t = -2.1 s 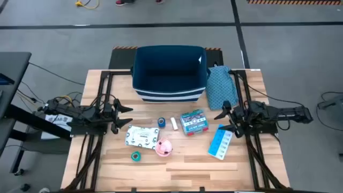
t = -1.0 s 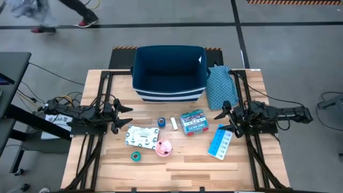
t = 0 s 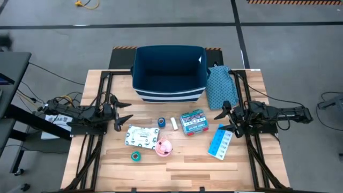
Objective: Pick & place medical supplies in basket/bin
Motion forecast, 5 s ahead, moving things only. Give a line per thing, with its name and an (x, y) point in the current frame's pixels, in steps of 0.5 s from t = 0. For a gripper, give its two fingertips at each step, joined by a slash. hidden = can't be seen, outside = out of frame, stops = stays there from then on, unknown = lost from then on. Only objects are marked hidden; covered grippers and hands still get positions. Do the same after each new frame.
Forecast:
robot's left gripper: (132, 105)/(134, 115) (133, 109)/(133, 118) (133, 108)/(133, 116) (133, 107)/(133, 115) (133, 107)/(133, 115) (133, 107)/(133, 115) (133, 109)/(133, 117) (134, 113)/(132, 120) (130, 114)/(126, 122) (132, 120)/(129, 130) (134, 127)/(130, 138)
robot's right gripper: (218, 128)/(214, 119) (218, 128)/(214, 120) (217, 128)/(213, 119) (215, 123)/(213, 114) (217, 109)/(214, 105) (213, 106)/(211, 100) (181, 127)/(181, 120) (170, 138)/(171, 132) (166, 146)/(167, 140) stops

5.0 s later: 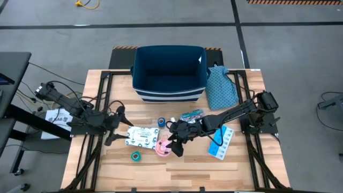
robot's right gripper: (166, 146)/(168, 139) (167, 142)/(169, 136) (168, 139)/(169, 135) (166, 141)/(168, 137) (164, 141)/(166, 136) (163, 138)/(165, 134) (163, 139)/(165, 135) (163, 139)/(164, 135) (163, 138)/(164, 135) (163, 135)/(163, 135) (157, 135)/(157, 135)

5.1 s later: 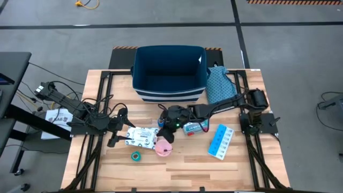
pink-lidded clear cup with strap: (163, 147) (161, 143) (162, 143) (164, 139) (164, 124) (168, 89) (173, 70) (174, 69) (169, 78) (156, 81) (172, 86)
robot's left gripper: (136, 128)/(132, 139) (136, 128)/(132, 139) (136, 127)/(132, 138) (136, 127)/(133, 138) (136, 126)/(133, 137) (136, 125)/(134, 136) (136, 124)/(134, 135) (140, 113)/(140, 125) stops
robot's right gripper: (156, 135)/(156, 135) (154, 129)/(154, 129) (154, 127)/(154, 127) (156, 125)/(156, 125) (157, 103)/(157, 103) (166, 47)/(166, 47) (175, 23)/(175, 23) (176, 31)/(176, 31) (164, 47)/(164, 47) (154, 57)/(154, 57) (163, 65)/(163, 65)

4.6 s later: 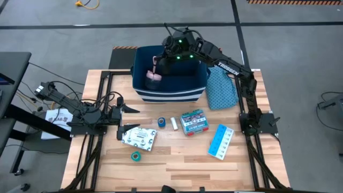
pink-lidded clear cup with strap: (153, 80) (177, 88) (180, 90) (176, 89) (171, 89) (170, 89) (174, 90) (171, 91) (166, 88) stops
robot's right gripper: (155, 58)/(155, 58) (164, 66)/(164, 66) (165, 68)/(165, 68) (165, 68)/(165, 68) (165, 68)/(165, 68) (165, 68)/(165, 68) (165, 68)/(165, 68) (165, 69)/(165, 69) (164, 70)/(165, 68) (164, 72)/(167, 67) (171, 76)/(174, 72)

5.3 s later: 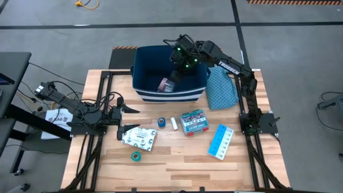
robot's left gripper: (140, 112)/(141, 124) (140, 112)/(141, 124) (140, 112)/(141, 124) (140, 112)/(141, 124) (140, 113)/(140, 125) (140, 114)/(140, 126) (140, 113)/(140, 124) (139, 118)/(138, 129) (136, 121)/(135, 132) stops
robot's right gripper: (172, 76)/(174, 72) (170, 74)/(173, 70) (176, 67)/(178, 61) (190, 95)/(190, 89) (179, 125)/(179, 120) (182, 135)/(182, 130) (167, 127)/(166, 123) (162, 125)/(161, 121) stops

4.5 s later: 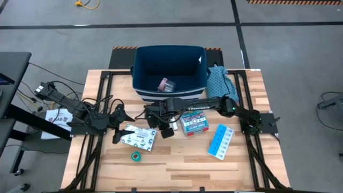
robot's right gripper: (160, 126)/(158, 122) (161, 126)/(159, 122) (161, 127)/(159, 119) (162, 126)/(160, 117) (161, 125)/(159, 115) (162, 126)/(159, 117) (164, 128)/(161, 119) (163, 126)/(160, 118) (163, 124)/(162, 120) (166, 124)/(165, 120) (168, 121)/(166, 116)

